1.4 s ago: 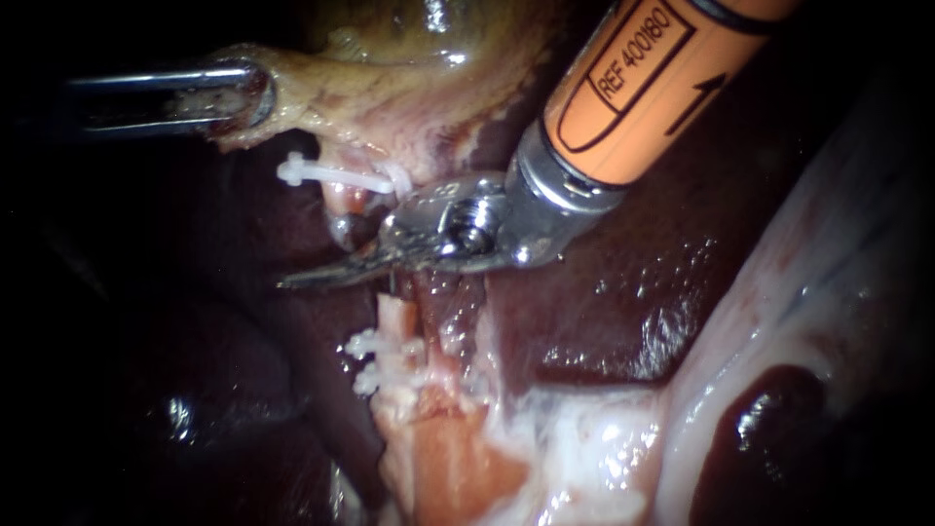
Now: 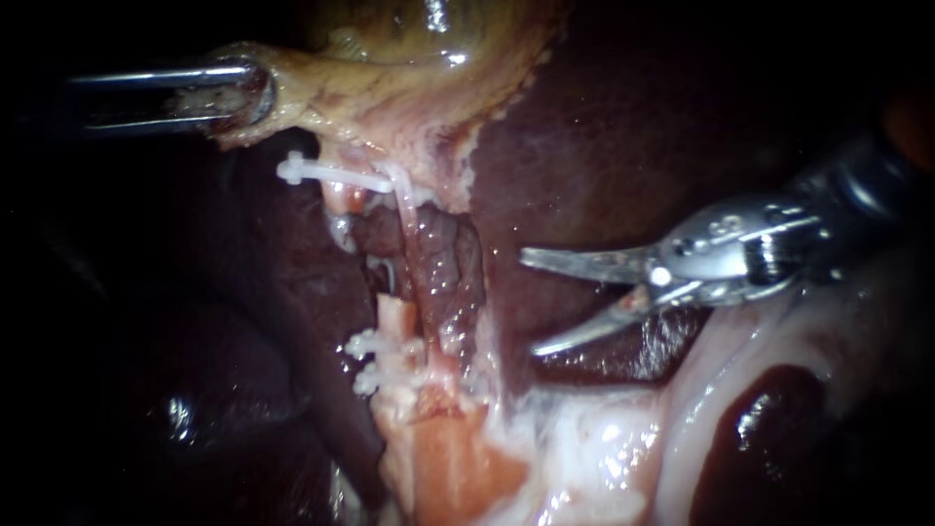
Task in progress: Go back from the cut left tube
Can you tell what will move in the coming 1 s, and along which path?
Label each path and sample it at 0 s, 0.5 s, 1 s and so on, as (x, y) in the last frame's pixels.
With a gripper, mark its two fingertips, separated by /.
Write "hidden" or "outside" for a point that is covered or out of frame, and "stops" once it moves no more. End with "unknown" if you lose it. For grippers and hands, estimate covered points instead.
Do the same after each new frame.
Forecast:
yellow-green gallbladder: (413, 85) (419, 87) (437, 97)
left gripper: (269, 79)/(267, 107) (278, 79)/(277, 108) (326, 95)/(325, 122)
right gripper: (522, 256)/(533, 351) (604, 232)/(608, 326) (621, 228)/(624, 321)

